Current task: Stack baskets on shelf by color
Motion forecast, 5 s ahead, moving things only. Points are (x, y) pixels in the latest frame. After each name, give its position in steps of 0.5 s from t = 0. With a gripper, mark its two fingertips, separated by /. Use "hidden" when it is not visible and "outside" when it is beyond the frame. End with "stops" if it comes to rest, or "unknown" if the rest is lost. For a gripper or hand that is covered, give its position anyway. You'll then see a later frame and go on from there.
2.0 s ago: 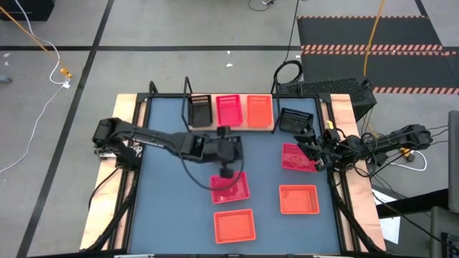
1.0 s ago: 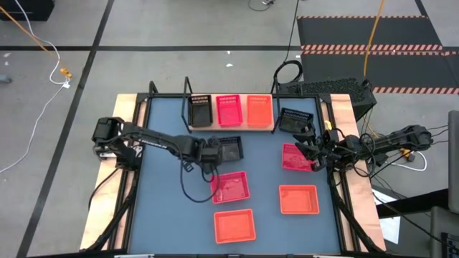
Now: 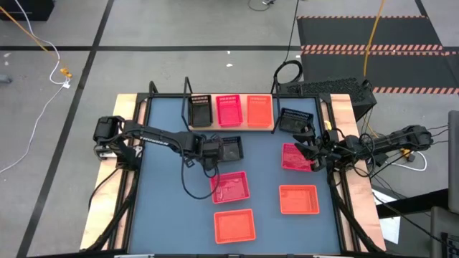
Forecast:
black basket: (227, 149) (227, 149) (222, 145) (217, 141) (199, 105) (199, 95) (200, 101) (200, 101) (199, 103) (199, 108) (199, 109)
robot's left gripper: (212, 148)/(207, 151) (213, 149)/(207, 153) (208, 153)/(206, 154) (208, 167)/(208, 167) (200, 121)/(200, 121) (203, 112)/(203, 112) (203, 116)/(203, 117) (201, 117)/(201, 118) (200, 113)/(201, 118) (204, 114)/(207, 122) (202, 109)/(205, 116)

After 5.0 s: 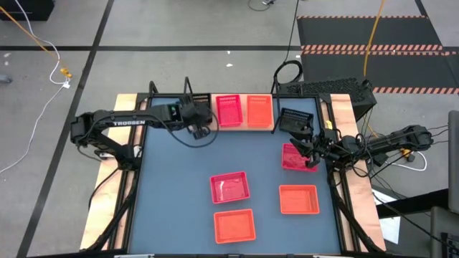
pink basket: (229, 187) (229, 187) (229, 187) (229, 187) (229, 187) (229, 181) (238, 131) (237, 117) (233, 113) (230, 108) (229, 107)
robot's left gripper: (202, 109)/(205, 116) (199, 111)/(202, 118) (218, 127)/(218, 135) (220, 188)/(214, 194) (217, 189)/(211, 193) (214, 189)/(214, 189) (235, 152)/(235, 153) (229, 105)/(230, 106) (229, 114)/(230, 117) (227, 116)/(228, 119) (233, 161)/(232, 164)

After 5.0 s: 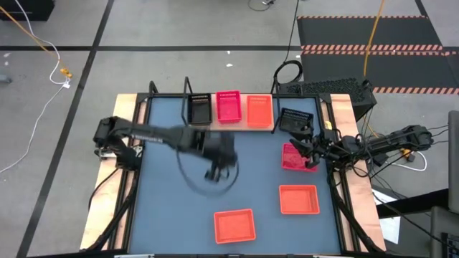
orange basket: (235, 226) (235, 226) (235, 226) (236, 217) (245, 191) (261, 120) (262, 84) (260, 93) (258, 102) (257, 109) (257, 109)
robot's left gripper: (233, 161)/(232, 164) (230, 226)/(223, 232) (218, 223)/(212, 228) (217, 220)/(216, 221) (228, 202)/(227, 203) (250, 127)/(250, 127) (255, 102)/(255, 103) (253, 112)/(253, 113) (252, 115)/(252, 117) (252, 105)/(253, 111) (251, 120)/(251, 123)
robot's right gripper: (291, 139)/(290, 132) (289, 142)/(288, 135) (289, 156)/(286, 149) (294, 154)/(291, 147) (305, 149)/(302, 141) (313, 148)/(309, 140) (318, 145)/(314, 137) (317, 142)/(314, 133) (315, 127)/(316, 118) (298, 115)/(303, 108) (287, 130)/(290, 123)

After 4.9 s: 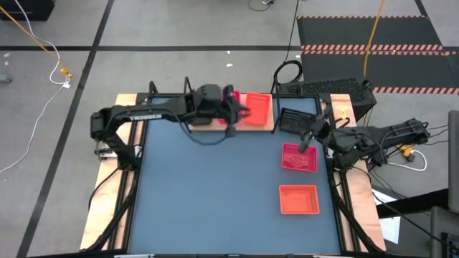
robot's left gripper: (251, 110)/(251, 114) (268, 148)/(267, 151) (282, 158)/(277, 162) (289, 156)/(285, 160) (291, 156)/(287, 161) (291, 137)/(289, 142) (278, 122)/(277, 129) (246, 90)/(248, 98) (224, 90)/(226, 98) (211, 94)/(213, 101) (210, 95)/(213, 102)
robot's right gripper: (290, 122)/(295, 115) (285, 134)/(287, 126) (284, 134)/(287, 126) (284, 134)/(287, 126) (285, 134)/(287, 126) (284, 133)/(287, 125) (314, 98)/(323, 96) (303, 111)/(308, 109) (309, 123)/(314, 122) (307, 124)/(312, 124) (308, 111)/(308, 111)

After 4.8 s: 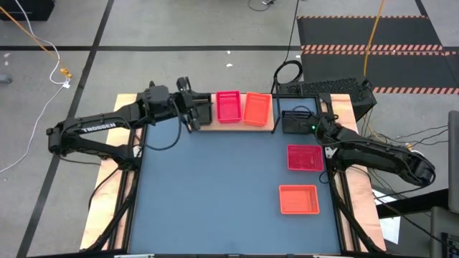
black basket: (298, 123) (287, 122) (276, 122) (264, 124) (253, 131) (246, 127) (220, 105) (203, 97) (201, 103) (200, 107) (200, 108)
robot's left gripper: (210, 94)/(213, 102) (216, 99)/(218, 107) (243, 130)/(242, 136) (250, 140)/(249, 144) (241, 143)/(238, 148) (239, 145)/(238, 145) (216, 119)/(216, 119) (207, 110)/(207, 110) (204, 116)/(204, 116) (201, 118)/(201, 121) (199, 104)/(200, 109)
robot's right gripper: (311, 119)/(312, 119) (317, 90)/(317, 90) (293, 98)/(293, 98) (274, 109)/(274, 109) (260, 116)/(260, 116) (258, 119)/(259, 118) (266, 112)/(271, 105) (266, 113)/(272, 105) (266, 113)/(272, 105) (266, 111)/(272, 103) (266, 115)/(271, 108)

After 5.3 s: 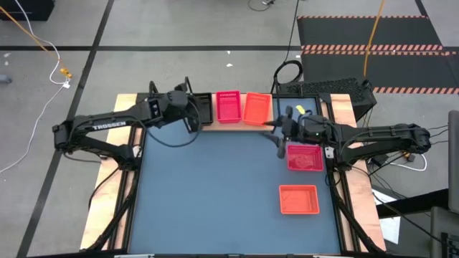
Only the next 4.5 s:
pink basket: (305, 158) (305, 158) (305, 158) (305, 158) (305, 158) (305, 158) (305, 158) (304, 158) (302, 158) (292, 148)
robot's left gripper: (204, 100)/(206, 105) (223, 115)/(224, 120) (237, 144)/(237, 150) (258, 153)/(257, 158) (288, 155)/(286, 159) (291, 157)/(287, 161) (292, 155)/(286, 159) (289, 159)/(287, 161) (287, 166)/(287, 166) (280, 161)/(280, 161)
robot's right gripper: (260, 132)/(262, 123) (255, 152)/(255, 146) (272, 162)/(273, 158) (291, 166)/(294, 163) (293, 164)/(296, 161) (289, 172)/(291, 168) (286, 175)/(288, 171) (284, 178)/(285, 174) (285, 177)/(286, 173) (292, 182)/(293, 177)

